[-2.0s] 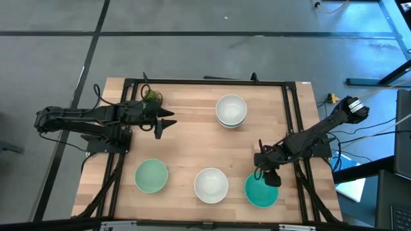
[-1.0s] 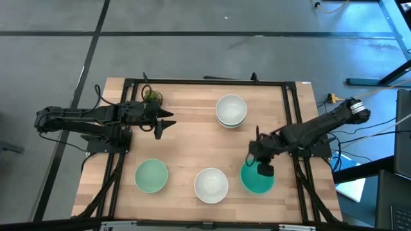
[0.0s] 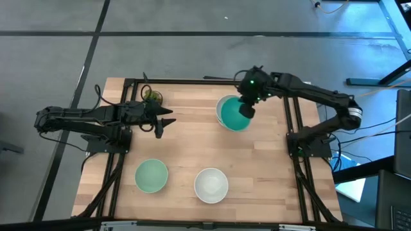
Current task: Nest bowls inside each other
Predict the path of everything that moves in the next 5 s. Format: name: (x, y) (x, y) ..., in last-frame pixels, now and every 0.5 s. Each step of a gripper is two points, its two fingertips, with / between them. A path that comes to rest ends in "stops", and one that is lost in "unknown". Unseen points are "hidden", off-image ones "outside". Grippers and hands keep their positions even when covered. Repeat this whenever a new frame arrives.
teal bowl: (236, 114) (231, 106) (234, 107) (233, 109) (232, 111) stops
robot's left gripper: (173, 112)/(176, 119) (173, 111)/(176, 119) (173, 111)/(176, 119) (173, 111)/(176, 119) (173, 111)/(176, 119) (173, 111)/(176, 119) (173, 111)/(176, 119) (175, 118)/(176, 127) (181, 134)/(180, 142) (165, 144)/(164, 153) (160, 159)/(158, 167)
robot's right gripper: (239, 101)/(239, 100) (235, 93)/(236, 93) (239, 95)/(239, 95) (237, 98)/(237, 97) (235, 103)/(236, 99) (232, 94)/(235, 86) (238, 87)/(241, 78) (252, 109)/(254, 99) (250, 120)/(252, 111) stops

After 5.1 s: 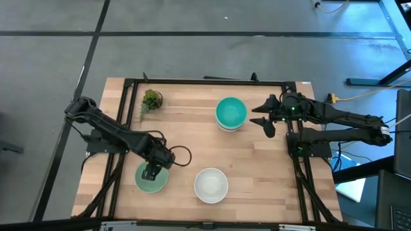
pale green bowl: (152, 176) (154, 177) (157, 179) (173, 164) (197, 133) (213, 107) (220, 103) (228, 111) (229, 113) stops
robot's left gripper: (160, 159)/(158, 167) (160, 161)/(158, 167) (162, 163)/(162, 163) (169, 150)/(169, 150) (205, 114)/(205, 114) (212, 92)/(212, 92) (218, 90)/(218, 90) (223, 99)/(223, 99) (223, 98)/(224, 101) (230, 89)/(231, 96) (221, 70)/(222, 78)

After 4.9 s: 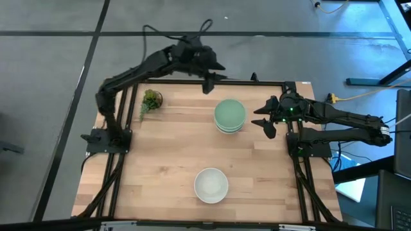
robot's left gripper: (225, 70)/(226, 78) (196, 80)/(197, 88) (184, 108)/(185, 115) (184, 119)/(184, 126) (184, 125)/(183, 132) (181, 135)/(180, 143) (179, 143)/(177, 151) stops
robot's right gripper: (252, 122)/(254, 113) (250, 119)/(252, 111) (249, 118)/(251, 109) (249, 139)/(248, 129) (237, 158)/(236, 148) (224, 171)/(226, 162) (223, 177)/(227, 168) (223, 178)/(229, 170) (224, 181)/(229, 174) (225, 179)/(226, 177) (226, 178)/(226, 178)

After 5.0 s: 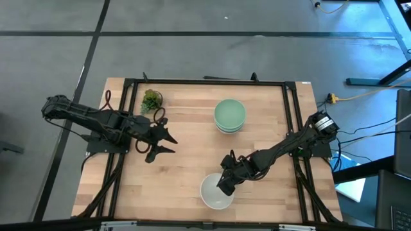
white bowl: (217, 191) (221, 182) (232, 144) (233, 116) (231, 109) (229, 111) stops
robot's left gripper: (177, 144)/(175, 152) (177, 144)/(174, 152) (177, 144)/(174, 152) (178, 137)/(177, 145) (179, 136)/(178, 144) (179, 136)/(178, 144) (178, 136)/(177, 145) (178, 137)/(177, 145) (178, 136)/(177, 144) (178, 127)/(179, 136) (172, 117)/(173, 125)
robot's right gripper: (226, 178)/(226, 178) (229, 169)/(229, 169) (242, 132)/(242, 132) (244, 101)/(244, 101) (239, 97)/(240, 97) (238, 98)/(238, 98) (236, 101)/(237, 100) (233, 102)/(235, 98) (247, 84)/(251, 78) (257, 99)/(259, 93) (257, 110)/(259, 104)

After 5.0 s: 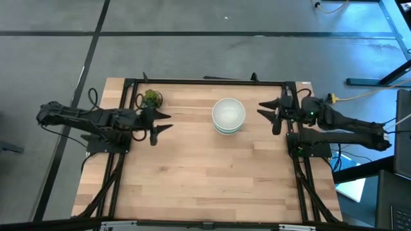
robot's left gripper: (172, 117)/(173, 125) (170, 110)/(172, 117) (166, 99)/(169, 105) (163, 96)/(167, 102) stops
robot's right gripper: (257, 110)/(259, 104) (259, 108)/(262, 103) (263, 99)/(267, 95) (265, 98)/(269, 94) stops

